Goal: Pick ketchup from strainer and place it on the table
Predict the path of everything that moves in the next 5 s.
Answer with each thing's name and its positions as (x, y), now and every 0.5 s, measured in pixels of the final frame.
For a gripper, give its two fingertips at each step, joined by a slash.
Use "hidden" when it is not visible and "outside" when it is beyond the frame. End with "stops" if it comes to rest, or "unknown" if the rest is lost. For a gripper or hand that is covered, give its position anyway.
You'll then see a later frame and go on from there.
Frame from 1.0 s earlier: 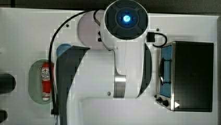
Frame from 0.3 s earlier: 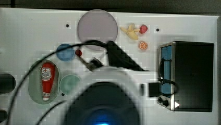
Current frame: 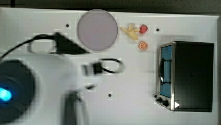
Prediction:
red ketchup bottle: hidden (47, 80) (47, 80) (47, 80) (47, 80) (47, 80) (47, 80) (45, 79) (38, 79) (53, 71) hidden
gripper: (87, 76)/(65, 61) (46, 82)/(25, 77) (31, 88)/(10, 88) (43, 83)/(25, 84) (48, 83)/(33, 83) (52, 81)/(37, 81) (52, 81)/(42, 81) (49, 82)/(38, 80) (41, 84)/(28, 82) (57, 74)/(44, 73) (101, 59)/(87, 57)

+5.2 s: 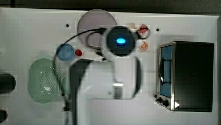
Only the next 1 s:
gripper: (119, 58)/(106, 55) (137, 68)/(126, 64) (123, 74)/(113, 72)

